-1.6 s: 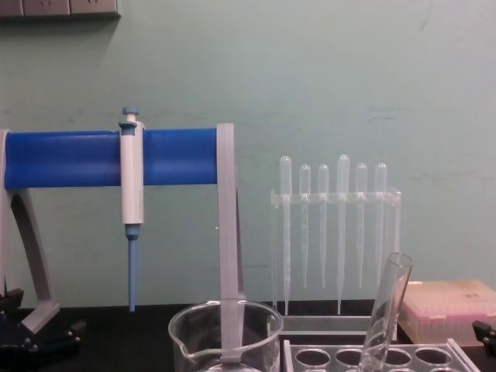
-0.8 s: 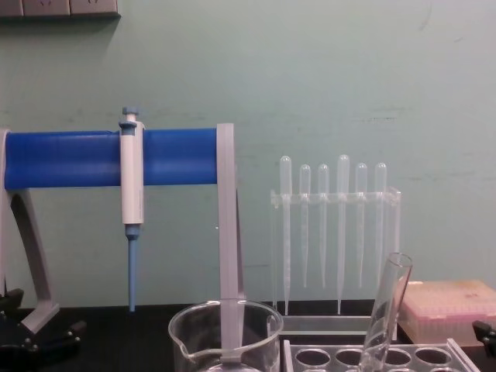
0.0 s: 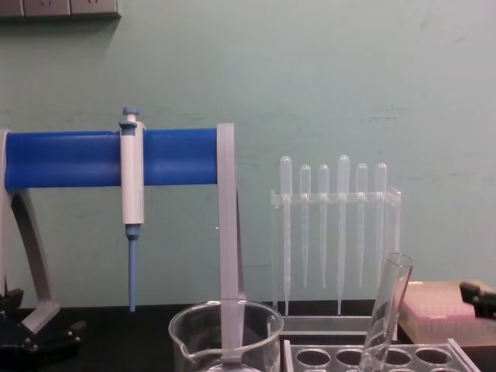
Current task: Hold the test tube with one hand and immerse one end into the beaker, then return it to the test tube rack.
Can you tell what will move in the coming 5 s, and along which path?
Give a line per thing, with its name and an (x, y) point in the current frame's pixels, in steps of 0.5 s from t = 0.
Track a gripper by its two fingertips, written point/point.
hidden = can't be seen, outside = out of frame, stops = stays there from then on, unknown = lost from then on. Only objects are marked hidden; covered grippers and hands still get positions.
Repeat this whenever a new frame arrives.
glass test tube: (377, 346) (377, 346) (377, 346) (377, 346) (377, 346) (377, 346) (377, 344) (378, 324) (379, 281) (378, 247) (378, 219)
robot's right gripper: (468, 293)/outside (450, 294)/(488, 258) (415, 347)/(441, 301) (372, 326)/(401, 285) (364, 326)/(393, 285) (369, 314)/(387, 291) (378, 306)/(386, 296) (380, 288)/(387, 278) (380, 219)/(385, 211) (375, 185)/(379, 178) (374, 163)/(378, 157)

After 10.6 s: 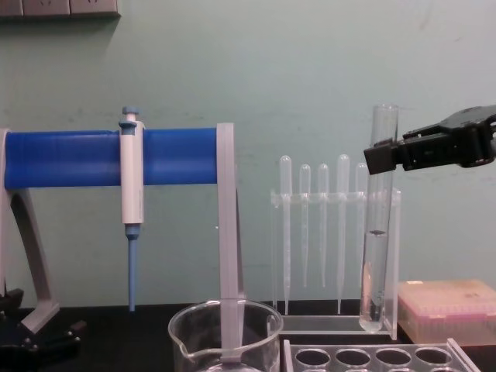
glass test tube: (378, 219) (378, 219) (354, 190) (288, 172) (250, 207) (242, 265) (236, 304) (234, 321) (233, 326) stops
robot's right gripper: (375, 164)/(379, 158) (375, 164)/(379, 158) (366, 140)/(370, 135) (278, 105)/(285, 101) (239, 149)/(246, 144) (235, 216)/(242, 209) (229, 257)/(237, 248) (227, 281)/(236, 272) stops

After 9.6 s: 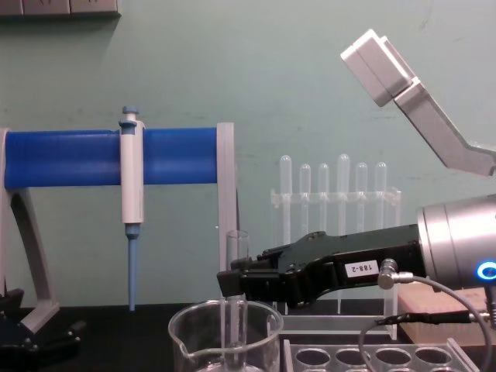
glass test tube: (233, 325) (233, 325) (233, 325) (233, 325) (233, 322) (235, 305) (242, 238) (275, 185) (350, 186) (388, 235) (385, 265)
robot's right gripper: (227, 284)/(236, 274) (227, 284)/(236, 274) (227, 284)/(236, 274) (227, 284)/(236, 274) (227, 284)/(236, 274) (228, 261)/(237, 251) (230, 186)/(239, 177) (264, 129)/(273, 122) (352, 129)/(359, 122) (390, 183)/(397, 176) (386, 211)/(394, 203)

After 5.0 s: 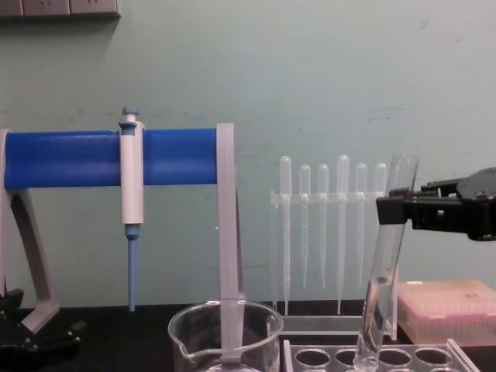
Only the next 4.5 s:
glass test tube: (384, 267) (379, 296) (376, 318) (375, 330) (376, 338) (377, 345) stops
robot's right gripper: (385, 214)/(393, 206) (378, 244)/(385, 236) (372, 275)/(380, 265) (374, 292)/(382, 282) (374, 293)/(382, 283) (364, 296)/(384, 268) (401, 165)/(443, 140) outside outside outside

